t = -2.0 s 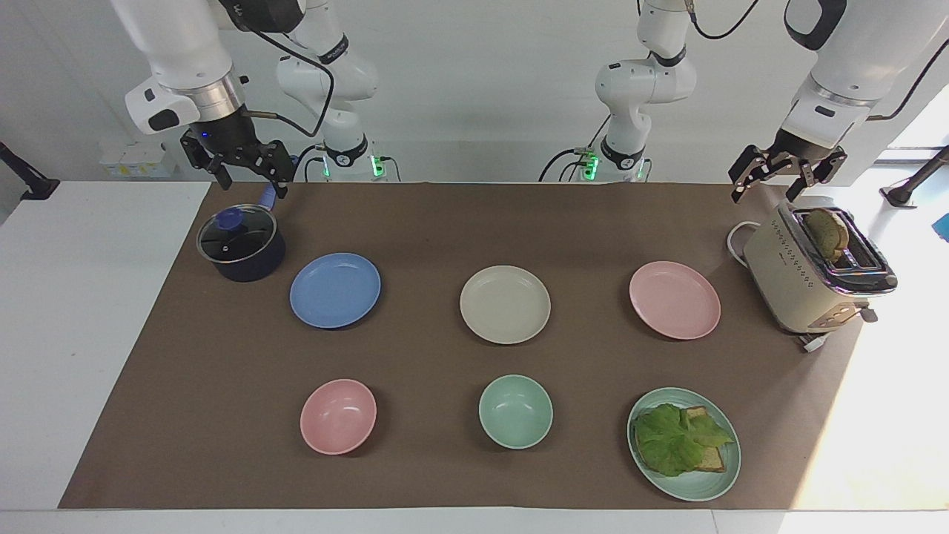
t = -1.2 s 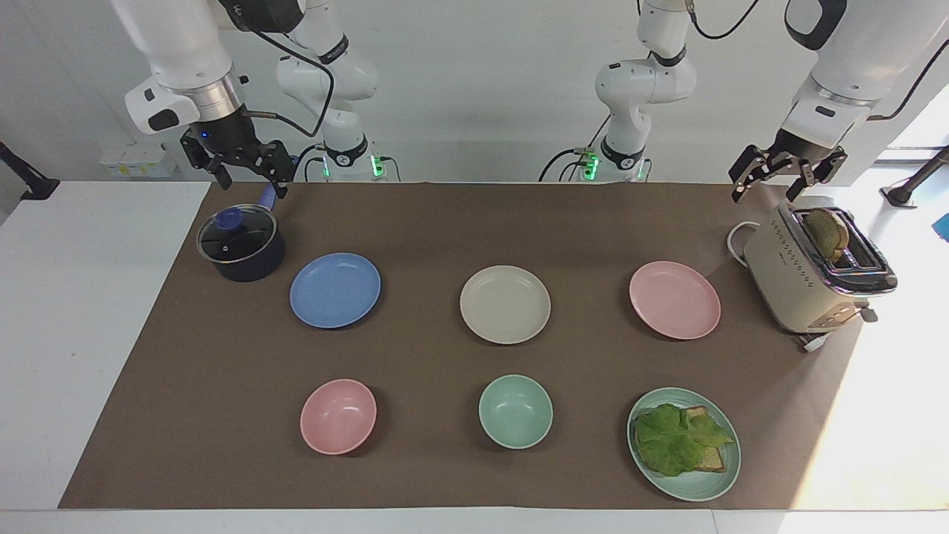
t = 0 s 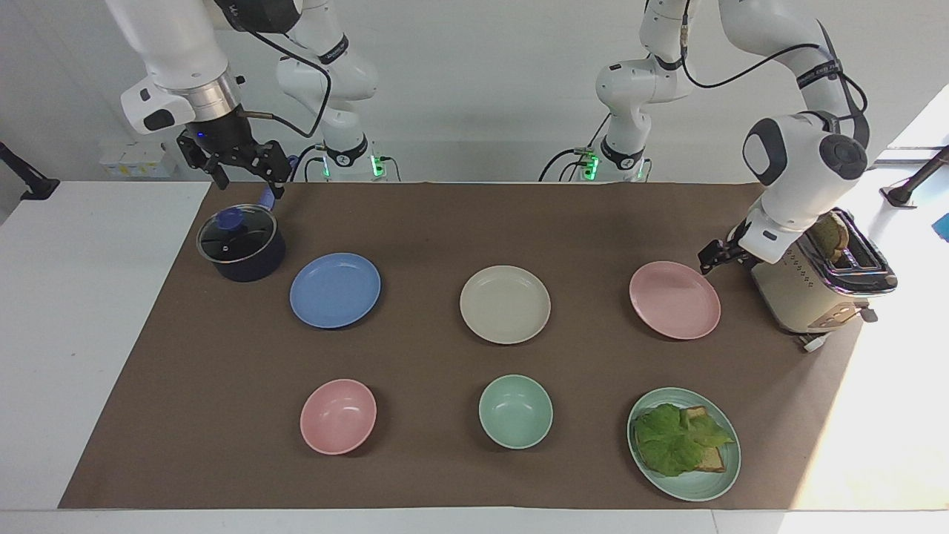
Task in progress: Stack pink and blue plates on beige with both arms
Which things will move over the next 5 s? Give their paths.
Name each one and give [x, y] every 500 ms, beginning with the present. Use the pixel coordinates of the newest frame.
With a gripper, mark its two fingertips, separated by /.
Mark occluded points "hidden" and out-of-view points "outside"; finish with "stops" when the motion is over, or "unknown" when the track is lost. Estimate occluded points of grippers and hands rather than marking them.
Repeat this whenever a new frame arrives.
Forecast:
pink plate: [675, 300] [675, 300] [675, 300] [666, 292] [626, 270] [535, 273] [504, 293] [506, 301] stops
robot's left gripper: [708, 270]/[747, 266] [698, 284]/[733, 278] [692, 283]/[718, 277] [699, 273]/[702, 272] [674, 254]/[675, 254] [573, 261]/[574, 261] [542, 276]/[551, 275] [577, 285]/[612, 279] [671, 271]/[714, 267] [706, 230]/[756, 230] [707, 227]/[758, 227]
robot's right gripper: [226, 185]/[278, 194] [226, 185]/[278, 194] [226, 185]/[278, 194] [226, 185]/[278, 194] [226, 185]/[278, 194] [225, 185]/[277, 194] [219, 190]/[270, 199] [219, 207]/[269, 216] [254, 253]/[300, 259] [274, 275]/[315, 276] [276, 280]/[310, 279]

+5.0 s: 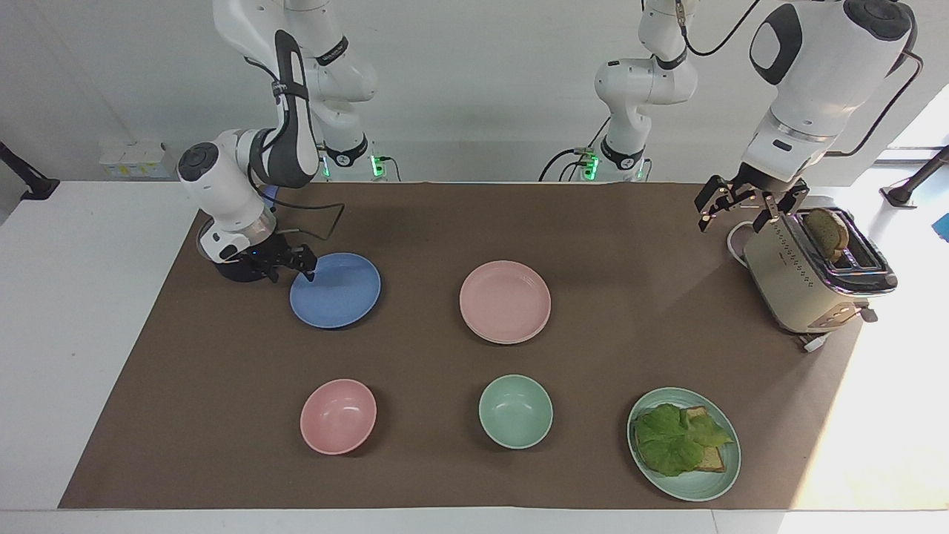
blue plate: [335, 289] [335, 289] [341, 291] [354, 281] [462, 280] [504, 298] stops
robot's right gripper: [277, 280]/[310, 279] [285, 288]/[313, 286] [298, 290]/[301, 290] [303, 281]/[304, 280] [418, 274]/[419, 274] [460, 292]/[462, 292] [461, 293]/[464, 293] [420, 279]/[453, 282] [319, 260]/[362, 267] [221, 220]/[269, 229] [208, 181]/[260, 190]

